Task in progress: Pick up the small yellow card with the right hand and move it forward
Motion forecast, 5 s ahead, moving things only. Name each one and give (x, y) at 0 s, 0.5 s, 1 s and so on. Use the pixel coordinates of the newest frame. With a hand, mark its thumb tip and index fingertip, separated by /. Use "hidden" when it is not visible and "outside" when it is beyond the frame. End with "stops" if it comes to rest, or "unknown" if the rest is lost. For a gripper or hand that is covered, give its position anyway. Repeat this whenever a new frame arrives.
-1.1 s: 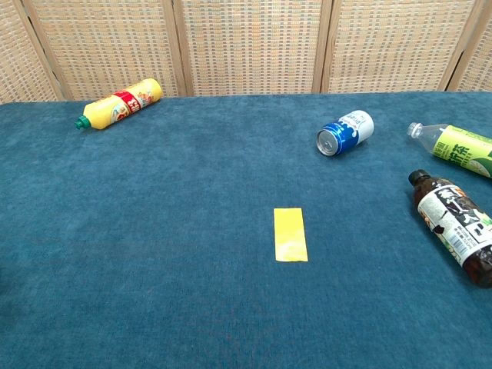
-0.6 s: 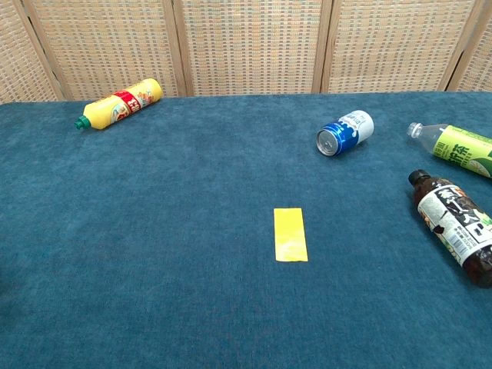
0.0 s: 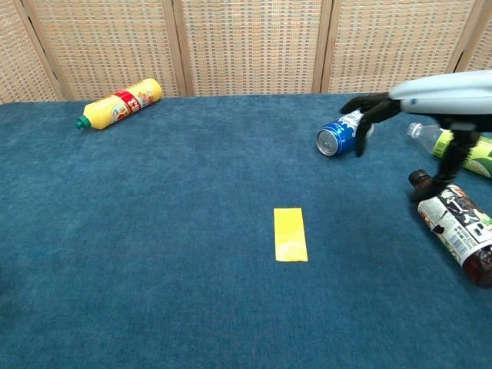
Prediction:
small yellow card: (290, 234) (290, 234) (290, 234) (290, 234) (290, 234) (290, 233) (290, 234) (290, 232) (290, 230) (290, 229) (291, 216)
five-fingered robot hand: (414, 198)/(359, 155) (323, 234)/(283, 198) (305, 259)/(272, 227) (299, 264)/(268, 233) (296, 268)/(268, 236) (299, 236)/(275, 205) (296, 247)/(270, 215) (291, 265)/(267, 235) (292, 252)/(277, 233) (288, 240)/(286, 235) (293, 213)/(292, 209)

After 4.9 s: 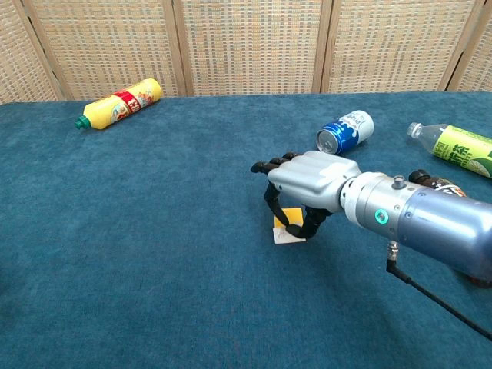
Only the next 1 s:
small yellow card: (289, 227) (300, 172) (242, 150)
five-fingered robot hand: (288, 229)/(288, 224) (311, 149)/(311, 145) (262, 125)/(263, 119)

